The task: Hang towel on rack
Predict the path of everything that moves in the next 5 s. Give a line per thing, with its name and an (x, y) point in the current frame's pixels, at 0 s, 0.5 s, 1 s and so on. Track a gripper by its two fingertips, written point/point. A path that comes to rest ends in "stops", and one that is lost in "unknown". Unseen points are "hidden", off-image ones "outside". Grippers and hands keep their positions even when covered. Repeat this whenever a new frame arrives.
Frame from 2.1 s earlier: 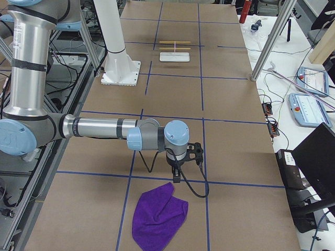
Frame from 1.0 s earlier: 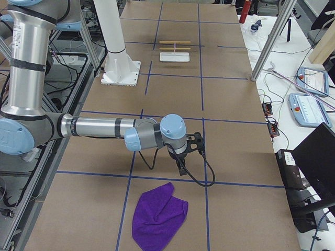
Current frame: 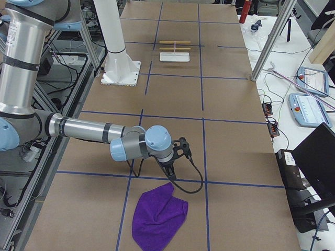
purple towel: (159, 217) (159, 217) (159, 217) (159, 217) (159, 217) (161, 211) (164, 205) (173, 175) (183, 138) (187, 111) (186, 93)
robot's left gripper: outside outside outside outside outside outside outside outside (198, 2)/(193, 4) (195, 14)/(193, 13) (190, 35)/(192, 33)
robot's right gripper: (167, 157)/(173, 175) (158, 185)/(165, 201) (164, 191)/(172, 204) (165, 192)/(173, 204) (164, 191)/(171, 202) (167, 194)/(168, 195) (170, 182)/(171, 183) (184, 144)/(184, 145) (189, 110)/(190, 111) (192, 83)/(192, 83) (188, 65)/(189, 65)

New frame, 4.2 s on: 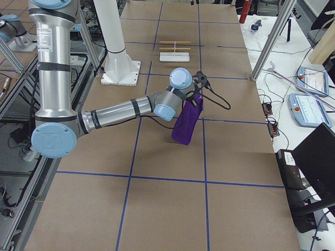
purple towel: (188, 120) (187, 102) (185, 84) (183, 71) (179, 64) (180, 64) (180, 64) (180, 65) (179, 65) (179, 65) (177, 59)
robot's left gripper: (197, 7)/(192, 8) (192, 25)/(193, 23) (189, 39)/(191, 38) (185, 48)/(188, 47) (182, 50)/(185, 50) (181, 51)/(183, 51) (180, 52)/(183, 51) (181, 52)/(181, 52) (181, 51)/(181, 51) (180, 49)/(180, 48) (178, 42)/(178, 42)
robot's right gripper: (192, 95)/(192, 96) (191, 72)/(191, 73) (186, 58)/(186, 59) (181, 51)/(182, 51) (180, 48)/(181, 48) (181, 48)/(181, 48) (182, 48)/(183, 49) (183, 48)/(183, 49) (182, 49)/(184, 50) (178, 59)/(186, 66) (183, 78)/(191, 87)

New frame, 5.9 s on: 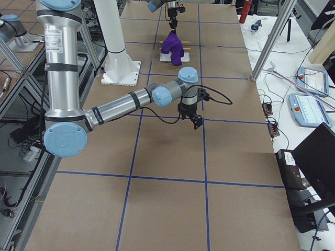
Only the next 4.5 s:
robot's left gripper: (174, 34)/(174, 34) (178, 32)/(176, 33) (188, 17)/(183, 21) (190, 2)/(187, 7) outside/(182, 1) outside/(181, 0) outside stops
robot's right gripper: (184, 121)/(195, 131) (178, 142)/(188, 154) (171, 171)/(175, 189) (170, 176)/(172, 195) (172, 175)/(174, 194) (173, 174)/(175, 193) stops

